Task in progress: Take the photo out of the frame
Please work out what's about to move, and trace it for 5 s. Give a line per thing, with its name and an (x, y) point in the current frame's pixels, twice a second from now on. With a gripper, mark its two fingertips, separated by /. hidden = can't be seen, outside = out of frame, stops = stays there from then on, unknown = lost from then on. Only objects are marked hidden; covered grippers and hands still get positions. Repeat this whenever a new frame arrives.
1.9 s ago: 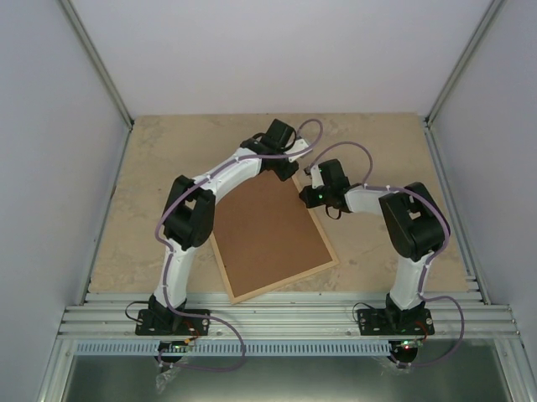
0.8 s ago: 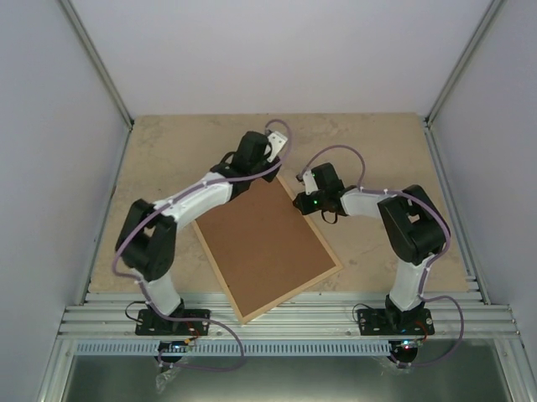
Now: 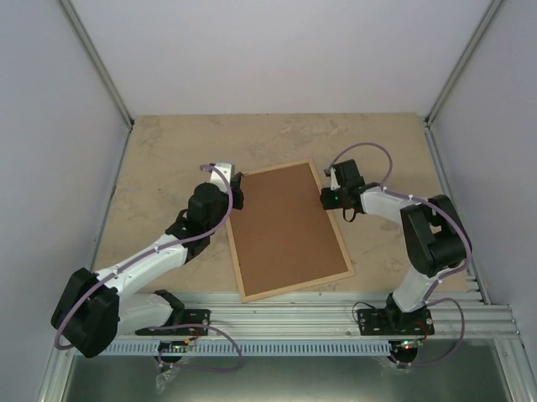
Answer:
yellow-handled screwdriver: (240, 178) (239, 179) (239, 179) (240, 179) (240, 179) (241, 180) (242, 180) (245, 182) (253, 189) (258, 193) (262, 195)
robot's left gripper: (235, 172)/(239, 173) (233, 175)/(238, 176) (234, 175)/(239, 176) (235, 175)/(240, 176) (235, 175)/(240, 176) (236, 176)/(240, 176) (238, 176)/(242, 177) (242, 178)/(246, 179) (248, 183)/(252, 185) (256, 189)/(260, 191) (261, 192)/(264, 194)
robot's right gripper: (321, 199)/(331, 198) (315, 180)/(327, 177) (310, 184)/(322, 181) (312, 183)/(322, 180) (315, 182)/(322, 181) (317, 182)/(321, 181) (315, 172)/(326, 170) (287, 192)/(297, 192) (266, 195)/(270, 196) (266, 187)/(269, 192) (265, 189)/(266, 193)

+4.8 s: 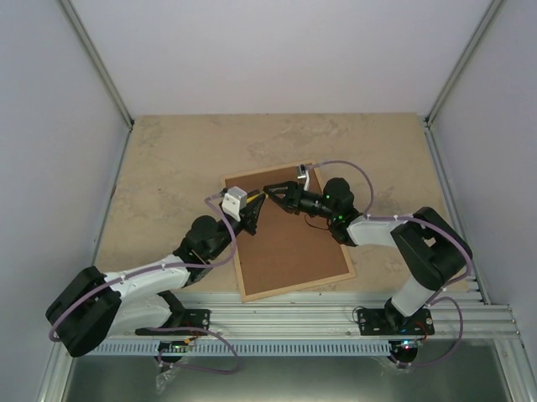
yellow-handled screwdriver: (260, 195) (267, 193) (276, 191) (278, 195) (274, 201) (271, 204) (269, 206) (266, 208) (262, 209) stops
robot's left gripper: (260, 192)/(264, 194) (263, 195)/(267, 197) (258, 195)/(266, 199) (260, 180)/(270, 183) (271, 184)/(277, 186) (271, 185)/(274, 186) (267, 185)/(269, 186) (263, 185)/(264, 185) (246, 188)/(246, 188) (245, 193)/(245, 193) (241, 196)/(242, 197)
robot's right gripper: (264, 189)/(267, 194) (266, 188)/(267, 190) (278, 184)/(279, 184) (276, 188)/(279, 186) (267, 196)/(270, 194) (267, 198)/(270, 195) (264, 201)/(266, 198) (262, 203)/(267, 197) (267, 212)/(273, 200) (264, 219)/(266, 207) (261, 220)/(262, 212)

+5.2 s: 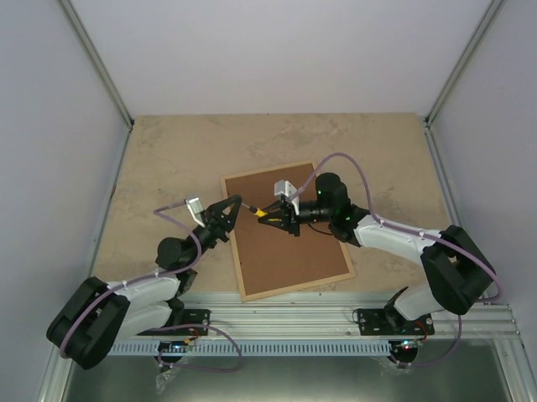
yellow-handled screwdriver: (260, 213) (254, 208) (251, 204) stops
robot's left gripper: (239, 196)/(239, 196) (233, 195)/(239, 197) (246, 201)/(248, 201) (250, 201)/(251, 201) (251, 202)/(251, 201) (251, 202)/(251, 202) (244, 201)/(244, 200) (235, 195)/(234, 195) (241, 198)/(240, 197) stops
robot's right gripper: (260, 219)/(260, 215) (257, 215)/(258, 211) (254, 210)/(256, 205) (254, 209)/(256, 204) (255, 209)/(257, 205) (255, 210)/(257, 205) (255, 219)/(261, 207) (253, 215)/(258, 202) (246, 208)/(251, 195) stops

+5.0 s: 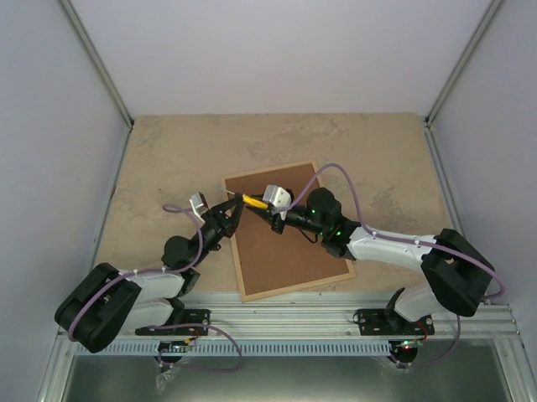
yellow-handled screwdriver: (250, 200) (251, 202) (260, 210) (266, 220) (269, 225) (268, 228) (264, 235) (263, 239) (261, 243) stops
robot's left gripper: (243, 198)/(242, 197) (243, 200)/(242, 198) (233, 203)/(238, 197) (219, 230)/(233, 223) (229, 232)/(237, 229) (235, 220)/(239, 219) (232, 209)/(241, 209) (228, 226)/(239, 224) (233, 228)/(240, 226) stops
robot's right gripper: (247, 207)/(251, 198) (250, 205)/(252, 200) (266, 213)/(268, 208) (272, 227)/(274, 222) (275, 230)/(277, 225) (275, 231)/(277, 226) (271, 239)/(272, 234) (268, 246)/(269, 241) stops

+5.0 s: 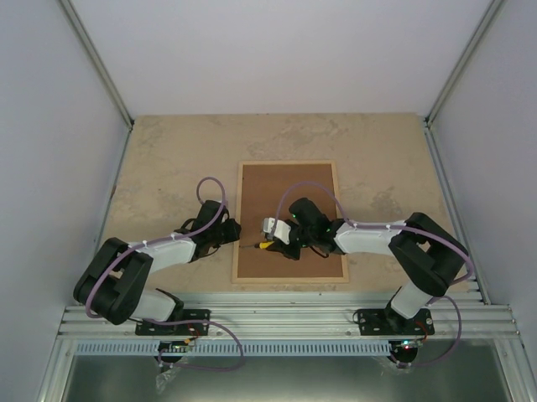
yellow-handled screwdriver: (262, 245) (262, 244) (260, 244) (256, 243) (252, 239) (245, 233) (237, 231) (237, 232) (255, 235) (267, 231) (276, 224)
robot's left gripper: (233, 228)/(240, 227) (234, 229)/(240, 227) (235, 231)/(240, 229) (232, 235)/(236, 233) (232, 236)/(234, 234) (233, 239)/(235, 238) (234, 241)/(235, 239) (233, 244)/(236, 242) (229, 239)/(234, 236) (230, 236)/(241, 230) (234, 228)/(246, 219)
robot's right gripper: (267, 249)/(268, 244) (267, 248)/(267, 244) (265, 248)/(266, 243) (262, 247)/(263, 242) (252, 240)/(253, 236) (239, 239)/(240, 234) (229, 238)/(230, 234) (228, 240)/(229, 235) (248, 240)/(249, 235) (260, 234)/(262, 229) (266, 225)/(268, 220)

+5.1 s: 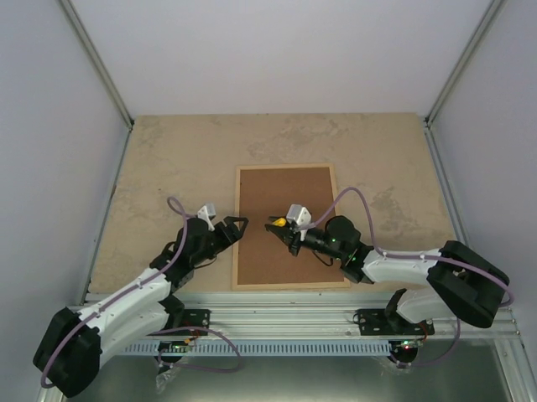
yellow-handled screwdriver: (278, 223) (280, 220) (280, 219) (278, 220) (275, 223) (269, 228) (266, 231) (264, 232) (264, 231) (263, 235) (262, 247)
robot's left gripper: (235, 229)/(247, 220) (252, 227)/(257, 215) (261, 223)/(259, 210) (261, 218)/(260, 214) (256, 215)/(256, 215) (249, 213)/(249, 213) (246, 218)/(246, 218) (246, 219)/(246, 219) (244, 221)/(245, 218) (223, 217)/(231, 210) (221, 241)/(230, 235)
robot's right gripper: (266, 224)/(269, 219) (268, 220)/(271, 215) (267, 216)/(270, 212) (266, 218)/(269, 214) (266, 226)/(270, 218) (264, 231)/(271, 216) (265, 240)/(269, 225) (263, 238)/(265, 228) (264, 234)/(265, 228) (267, 240)/(268, 235) (267, 250)/(267, 246)

